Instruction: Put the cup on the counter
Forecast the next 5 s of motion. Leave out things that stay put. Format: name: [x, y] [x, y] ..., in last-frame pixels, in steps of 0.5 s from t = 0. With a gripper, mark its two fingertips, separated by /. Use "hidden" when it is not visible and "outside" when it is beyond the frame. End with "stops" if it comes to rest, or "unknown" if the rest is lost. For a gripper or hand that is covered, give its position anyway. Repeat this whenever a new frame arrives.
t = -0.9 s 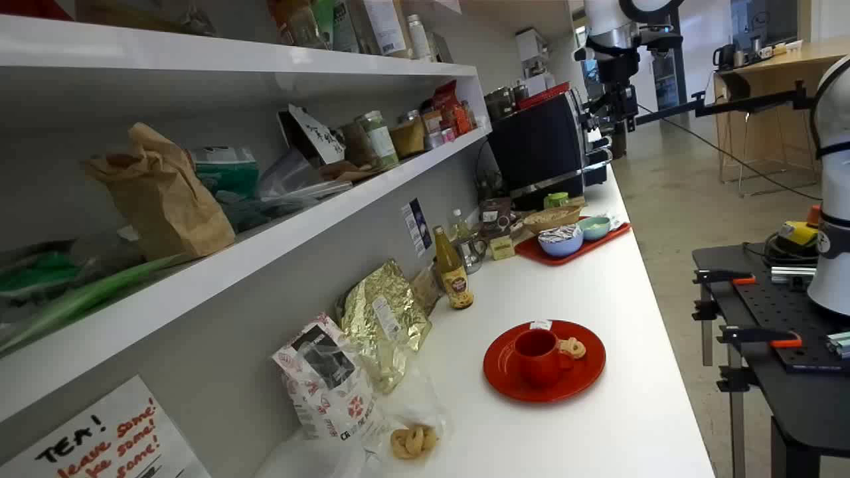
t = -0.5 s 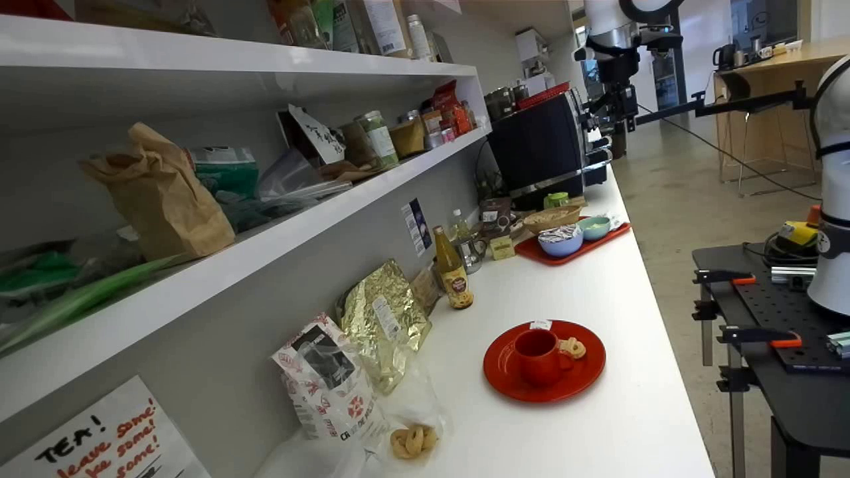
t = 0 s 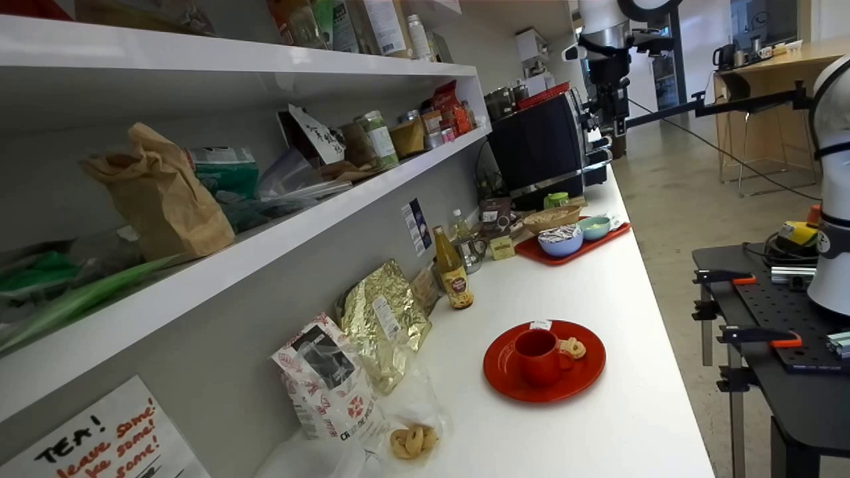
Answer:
gripper: [608, 123]/[619, 135] [559, 131]/[574, 143] [531, 174]/[548, 184] [518, 220]/[536, 231] [527, 268]/[552, 283] [532, 280]/[554, 297] [508, 266]/[521, 284] [524, 294]/[539, 314] [526, 303]/[541, 324] [524, 310]/[537, 331] [530, 324]/[543, 347]

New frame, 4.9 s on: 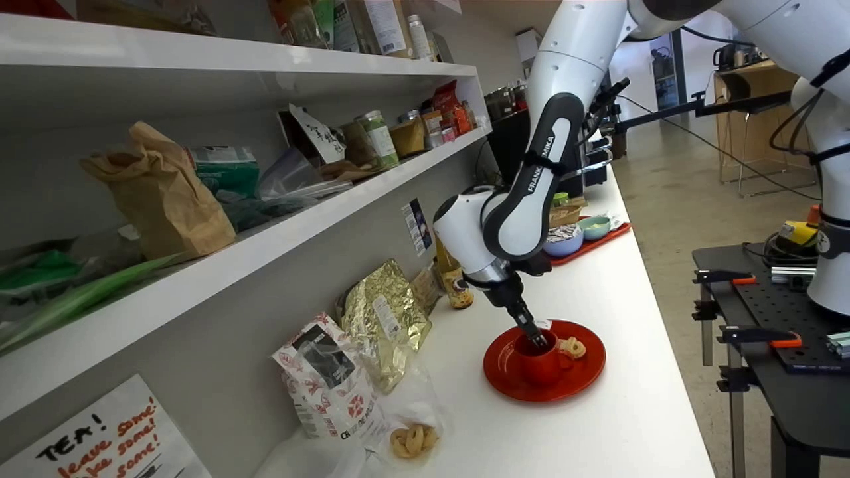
red cup: [541, 357] [541, 357] [537, 348] [533, 338] [540, 319] [556, 291] [572, 264] [578, 274] [580, 285] [580, 293] [583, 300]
gripper: [529, 322]/[542, 344] [535, 332]/[544, 348] [539, 338]/[541, 340] [539, 335]/[540, 337] [516, 294]/[517, 296] [544, 254]/[544, 256] [573, 250]/[573, 251] [576, 263]/[576, 265] [583, 277]/[583, 278] [579, 281]/[579, 283] [583, 289]/[583, 290]

